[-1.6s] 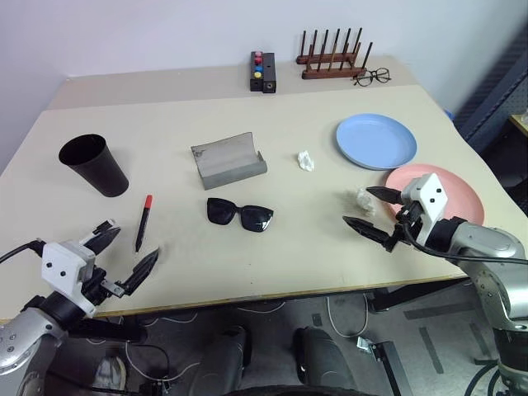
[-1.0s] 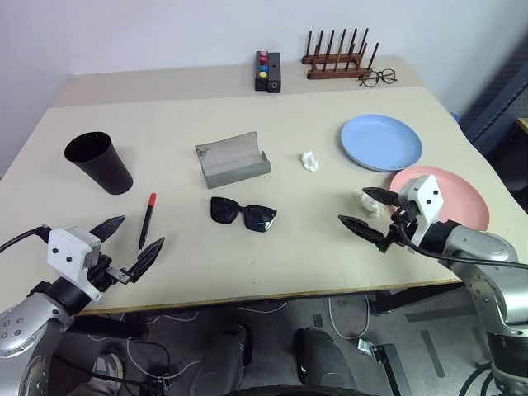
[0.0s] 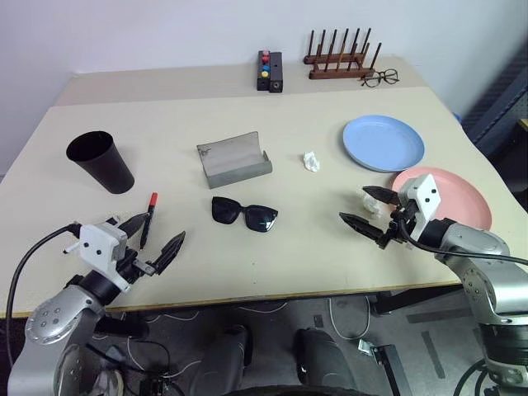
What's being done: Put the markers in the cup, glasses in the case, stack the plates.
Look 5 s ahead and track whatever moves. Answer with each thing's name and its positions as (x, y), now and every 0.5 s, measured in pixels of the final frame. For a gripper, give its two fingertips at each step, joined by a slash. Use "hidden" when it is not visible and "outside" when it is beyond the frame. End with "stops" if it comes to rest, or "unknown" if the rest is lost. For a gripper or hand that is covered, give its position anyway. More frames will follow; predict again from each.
black marker with red cap: (146, 222) (146, 222) (146, 222) (146, 222) (144, 222) (145, 219) (161, 196) (120, 142) (78, 88) (51, 87) (29, 97)
left gripper: (149, 213)/(186, 231) (139, 206)/(180, 220) (128, 200)/(174, 209) (125, 201)/(169, 206) (134, 213)/(153, 215) (141, 215)/(148, 216) (158, 196)/(165, 196) (118, 146)/(127, 146) (78, 97)/(88, 97) (52, 95)/(61, 94) (26, 98)/(35, 96)
right gripper: (362, 187)/(339, 213) (329, 183)/(313, 214) (296, 178)/(288, 215) (277, 173)/(273, 214) (275, 173)/(270, 213) (275, 174)/(270, 214) (278, 170)/(272, 210) (279, 148)/(270, 186) (281, 126)/(268, 162) (273, 120)/(260, 157) (272, 124)/(259, 161)

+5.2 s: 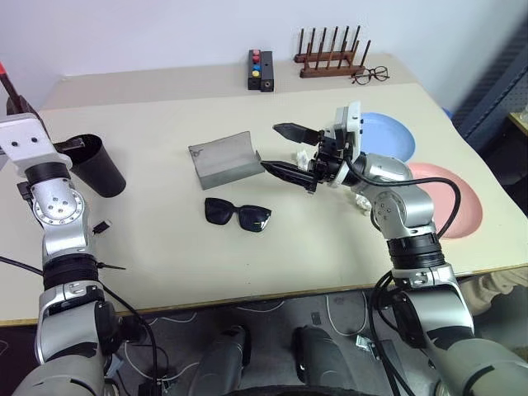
black marker with red cap: (16, 101) (37, 98) (48, 106) (66, 127) (88, 159) (82, 163) (82, 163) (82, 163) (82, 163) (85, 162) (87, 160)
white marker with black cap: (84, 238) (84, 238) (84, 238) (84, 238) (84, 238) (76, 244) (76, 244) (76, 244) (81, 258) (87, 180) (93, 101)
left gripper: (12, 97)/(21, 96) (35, 102)/(44, 101) (45, 109)/(54, 107) (45, 112)/(67, 108) (40, 106)/(88, 94) (94, 170)/(129, 194) (59, 212)/(78, 244) (68, 221)/(87, 249) (86, 243)/(96, 249) (83, 166)/(93, 169) (81, 90)/(90, 89)
right gripper: (273, 127)/(260, 163) (274, 130)/(262, 165) (274, 129)/(262, 164) (275, 129)/(262, 164) (276, 128)/(262, 163) (288, 155)/(276, 190) (284, 163)/(274, 199) (285, 164)/(274, 199) (285, 165)/(275, 200) (283, 156)/(272, 191) (281, 146)/(269, 182)

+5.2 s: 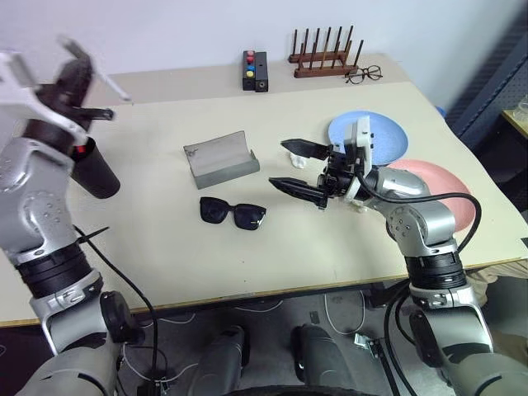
white marker with black cap: (96, 70) (2, 92) (25, 134) (48, 129) (59, 133) hidden hidden hidden hidden hidden hidden
left gripper: (80, 59)/(88, 57) outside (8, 124)/(16, 121) (31, 118)/(39, 116) (47, 125)/(54, 123) (29, 136)/(68, 119) (53, 110)/(96, 93) (177, 119)/(206, 139) (210, 141)/(228, 164) (214, 156)/(225, 179) (214, 170)/(219, 183)
right gripper: (280, 143)/(268, 179) (274, 133)/(265, 169) (265, 134)/(257, 172) (266, 130)/(255, 168) (271, 137)/(258, 172) (271, 139)/(259, 173) (275, 139)/(262, 174) (293, 150)/(278, 181) (313, 163)/(295, 195) (328, 178)/(312, 210) (331, 176)/(314, 207)

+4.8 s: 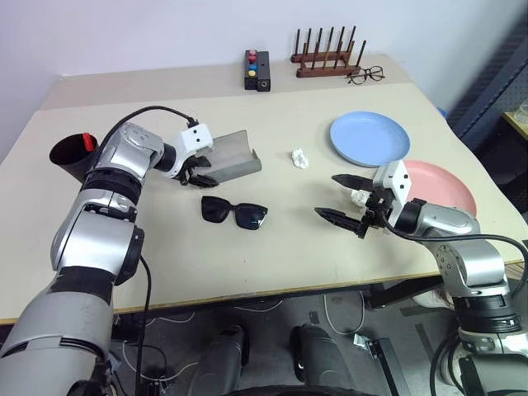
gray glasses case: (223, 160) (227, 163) (222, 168) (221, 172) (220, 175) stops
left gripper: (211, 165)/(219, 184) (217, 177)/(220, 182) (209, 179)/(211, 186) (208, 184)/(211, 190) (207, 189)/(210, 195) (206, 190)/(210, 200) (210, 173)/(214, 196) (215, 200)/(219, 223) (220, 220)/(223, 241) (221, 216)/(226, 233) (222, 212)/(227, 224)
right gripper: (331, 177)/(314, 209) (332, 174)/(314, 205) (332, 169)/(314, 200) (331, 168)/(313, 200) (330, 168)/(312, 199) (329, 168)/(311, 199) (329, 168)/(311, 200) (335, 174)/(316, 204) (341, 179)/(320, 208) stops

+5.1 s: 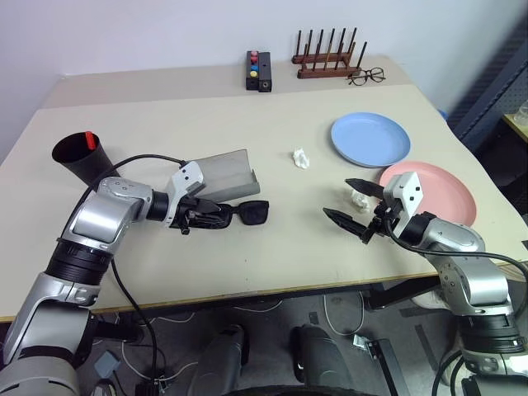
black sunglasses: (235, 214) (235, 217) (236, 217) (237, 216) (239, 216) (228, 179) (214, 167) (212, 170) (215, 165) (214, 176) (214, 181)
left gripper: (222, 210)/(226, 221) (230, 196)/(236, 211) (231, 206)/(235, 220) (238, 208)/(240, 217) (241, 210)/(243, 216) (229, 175)/(230, 180) (213, 163)/(216, 169) (212, 168)/(214, 174) (216, 162)/(217, 168) (216, 174)/(217, 180) (217, 178)/(217, 186)
right gripper: (345, 180)/(323, 208) (346, 177)/(323, 205) (345, 178)/(321, 206) (346, 181)/(323, 208) (347, 183)/(325, 211) (356, 199)/(341, 232) (352, 200)/(342, 236) (345, 195)/(334, 231) stops

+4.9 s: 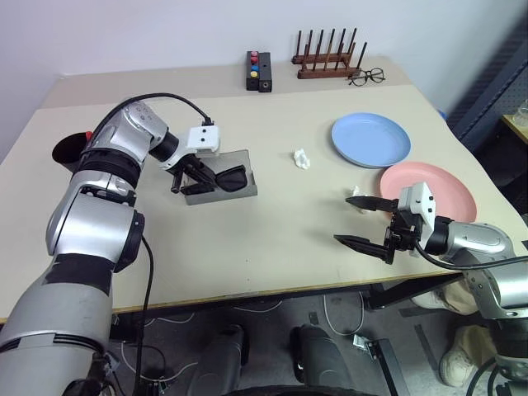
gray glasses case: (220, 177) (220, 177) (220, 177) (220, 177) (220, 177) (220, 180) (220, 191) (223, 202) stops
left gripper: (218, 179)/(218, 186) (214, 174)/(214, 186) (214, 169)/(214, 196) (217, 162)/(219, 188) (205, 133)/(208, 141) (199, 144)/(201, 148) (202, 170)/(204, 175) (206, 168)/(208, 172) (259, 168)/(261, 172) (270, 190)/(271, 194) (266, 210)/(266, 214)
right gripper: (345, 200)/(333, 236) (346, 195)/(335, 231) (346, 195)/(334, 230) (346, 193)/(333, 229) (345, 190)/(332, 224) (345, 164)/(326, 197) (344, 161)/(324, 193) (353, 164)/(331, 195) (395, 168)/(366, 194) (422, 195)/(393, 218) (421, 198)/(393, 219)

